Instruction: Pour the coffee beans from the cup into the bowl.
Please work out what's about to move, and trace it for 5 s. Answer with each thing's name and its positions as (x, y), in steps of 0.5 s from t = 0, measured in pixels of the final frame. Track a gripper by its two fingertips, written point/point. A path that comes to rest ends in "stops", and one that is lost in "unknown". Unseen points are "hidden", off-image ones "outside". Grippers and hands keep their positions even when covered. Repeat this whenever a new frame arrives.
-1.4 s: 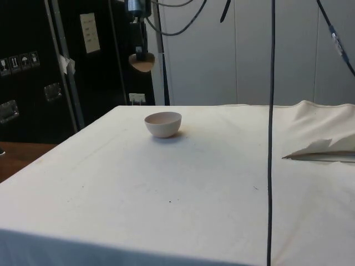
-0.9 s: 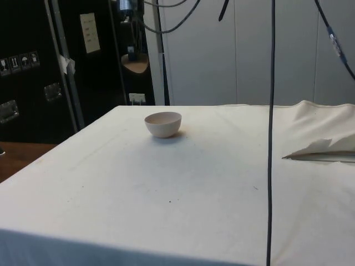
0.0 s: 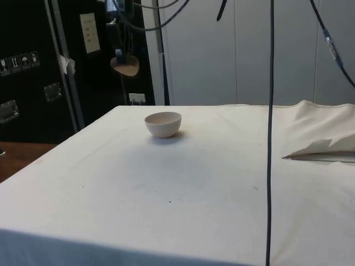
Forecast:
small brown cup: (125, 65) (120, 72) (117, 82) (121, 95) (123, 107) (125, 117) (127, 122) (130, 127) (129, 136) (128, 145) (127, 151)
black two-finger gripper: (120, 63)/(126, 59) (114, 69)/(121, 65) (111, 80)/(118, 76) (115, 93)/(122, 89) (117, 107)/(123, 103) (119, 119)/(124, 114) (122, 125)/(126, 120) (124, 132)/(128, 126) (122, 141)/(127, 135) (121, 150)/(126, 144) (119, 157)/(125, 151)

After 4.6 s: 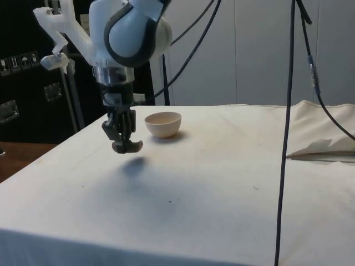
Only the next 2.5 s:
small brown cup: (128, 146) (127, 152) (126, 157) (124, 162) stops
black two-finger gripper: (120, 152)/(125, 146) (119, 158)/(124, 152) (118, 163)/(124, 157) (113, 167)/(126, 157) (106, 159)/(125, 146) (102, 150)/(122, 137)

